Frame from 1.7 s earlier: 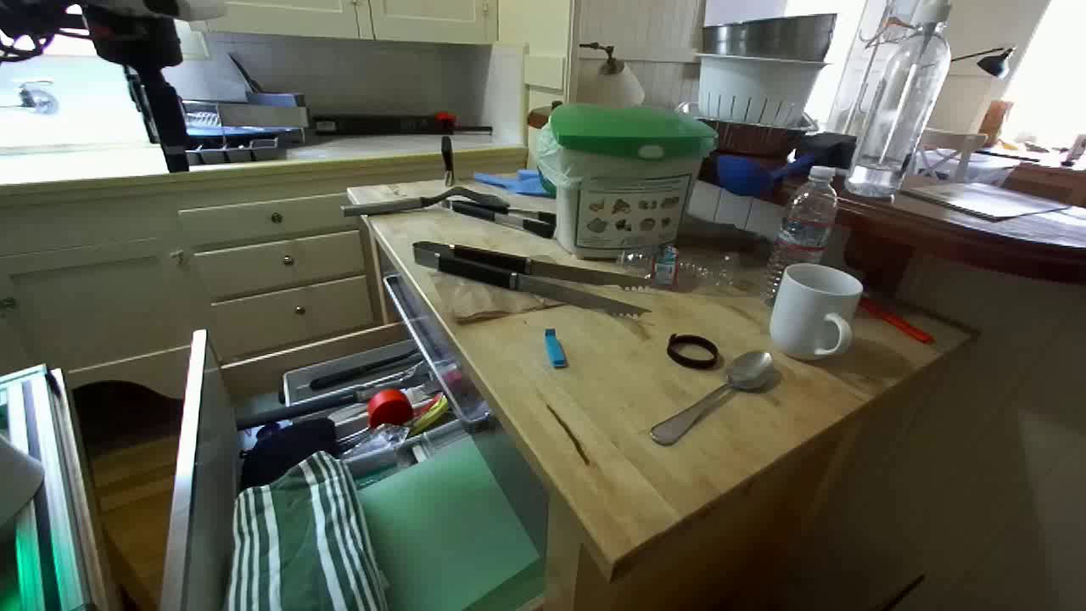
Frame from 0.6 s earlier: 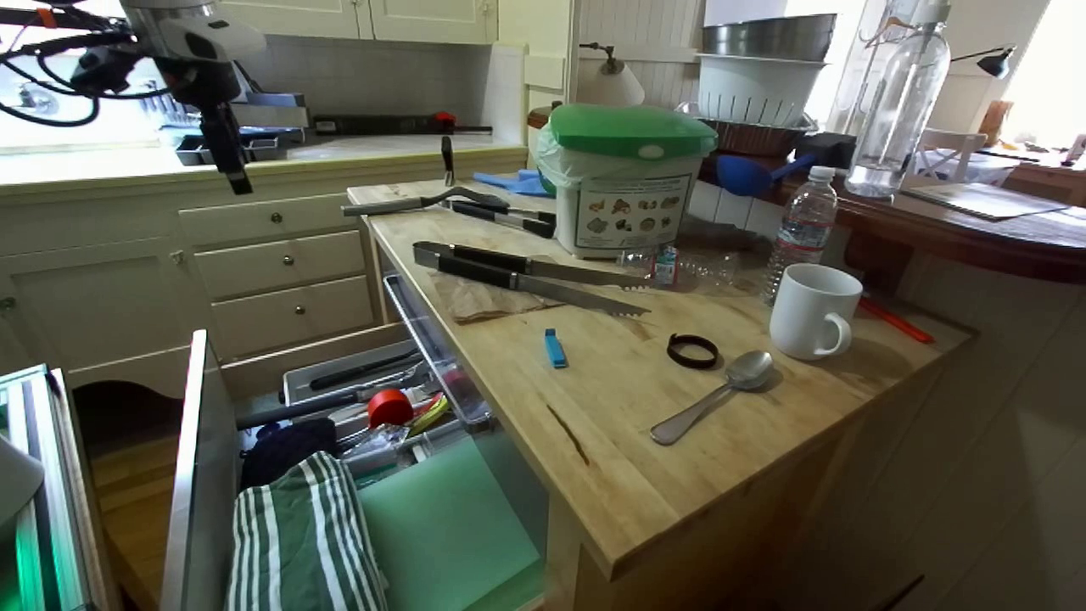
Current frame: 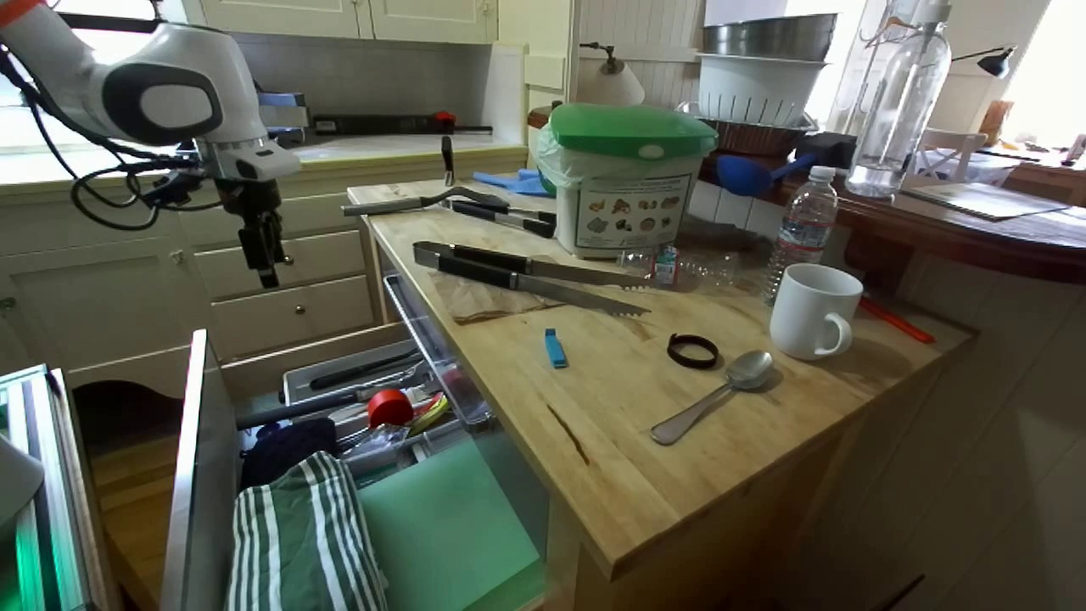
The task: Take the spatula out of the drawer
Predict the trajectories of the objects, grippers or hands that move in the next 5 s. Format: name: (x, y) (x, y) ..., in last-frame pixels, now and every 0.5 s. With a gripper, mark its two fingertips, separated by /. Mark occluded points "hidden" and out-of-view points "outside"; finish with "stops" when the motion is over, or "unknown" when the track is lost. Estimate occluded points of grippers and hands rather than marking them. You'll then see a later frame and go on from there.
gripper: (274, 283)/(279, 260) (279, 324)/(287, 302) (299, 317)/(315, 289) (339, 346)/(353, 321) (323, 353)/(336, 339) (337, 355)/(342, 341) (346, 371)/(349, 355) (355, 384)/(360, 367) (374, 381)/(377, 364) (376, 398)/(381, 379) (376, 403)/(381, 387)

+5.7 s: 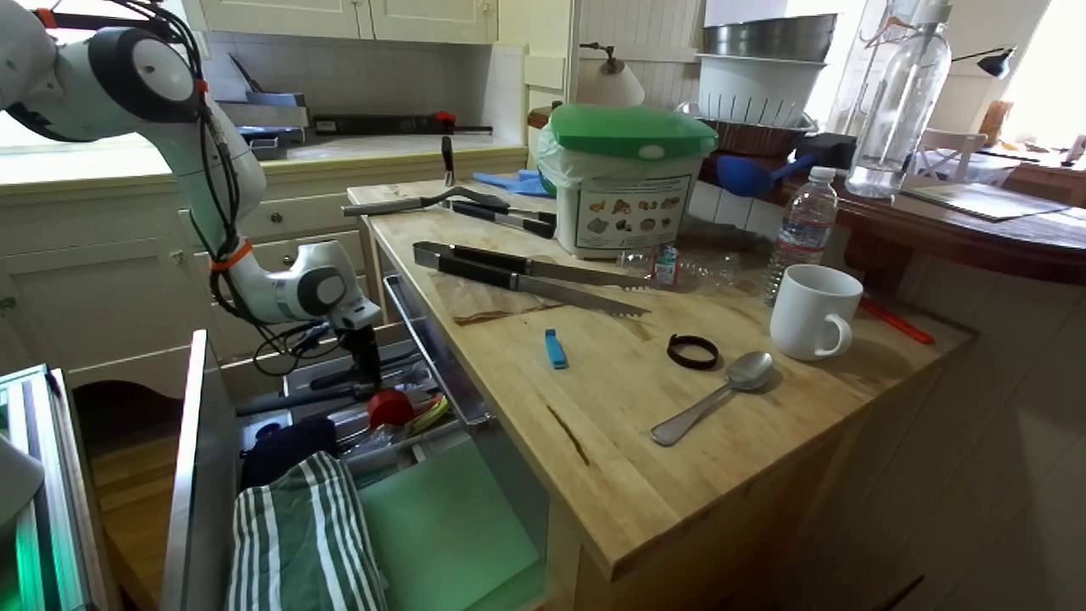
metal spatula with black handle: (339, 392) (333, 378) (327, 363) (327, 370) stops
gripper: (377, 392)/(379, 385) (359, 383)/(362, 376) (346, 377)/(351, 370) (327, 372)/(331, 365) (313, 364)/(315, 357) (312, 364)/(321, 344) (325, 371)/(344, 347) (326, 385)/(351, 363) (337, 394)/(356, 379) stops

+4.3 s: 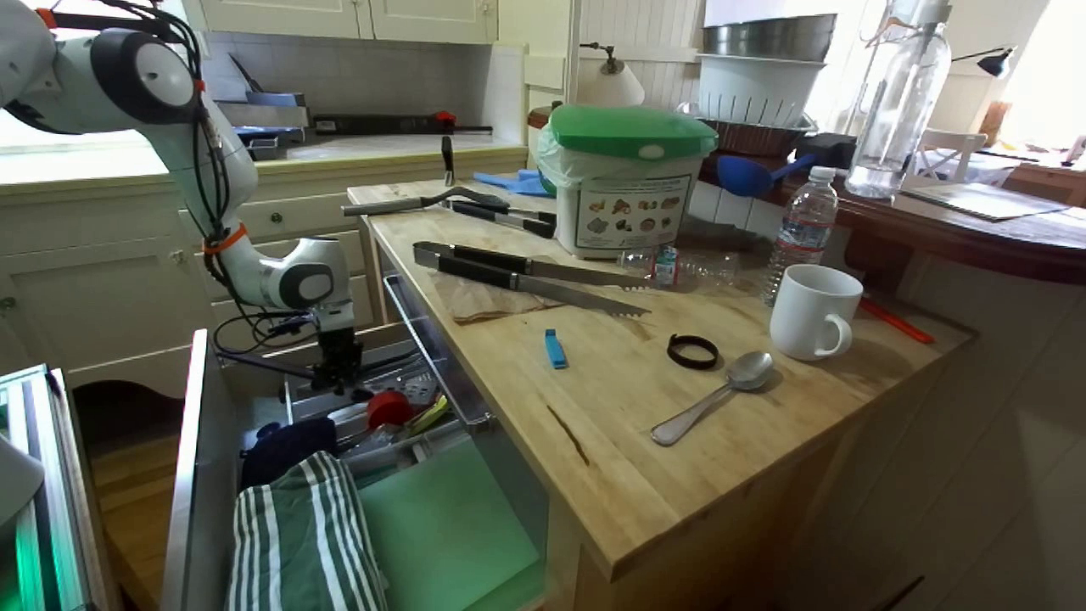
metal spatula with black handle: (329, 378) (332, 375) (341, 367) (342, 365) (328, 368) (314, 373) (304, 379) (309, 369) (329, 325) (337, 276) (342, 239)
red measuring cup: (389, 409) (386, 414) (379, 421) (366, 428) (371, 424) stops
gripper: (341, 395)/(350, 388) (341, 392)/(348, 385) (338, 372)/(345, 364) (329, 361)/(338, 352) (308, 358)/(320, 349) (300, 357)/(314, 348) (287, 374)/(302, 365) (286, 374)/(302, 366) (326, 312)/(339, 300) (331, 269)/(344, 256) (326, 241)/(340, 229)

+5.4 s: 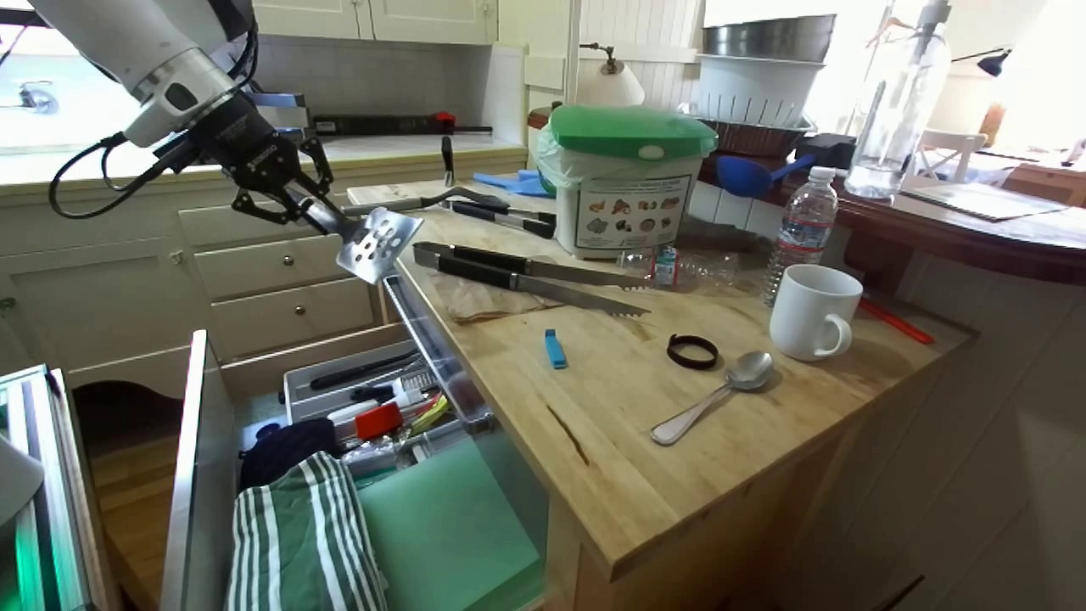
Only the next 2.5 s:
metal spatula with black handle: (344, 226) (369, 139) (458, 131) (472, 156) (487, 182) (509, 221)
gripper: (329, 231)/(342, 218) (375, 151)/(388, 137) (454, 145)/(464, 131) (476, 184)/(486, 172) (479, 192)/(488, 180) (506, 235)/(515, 223)

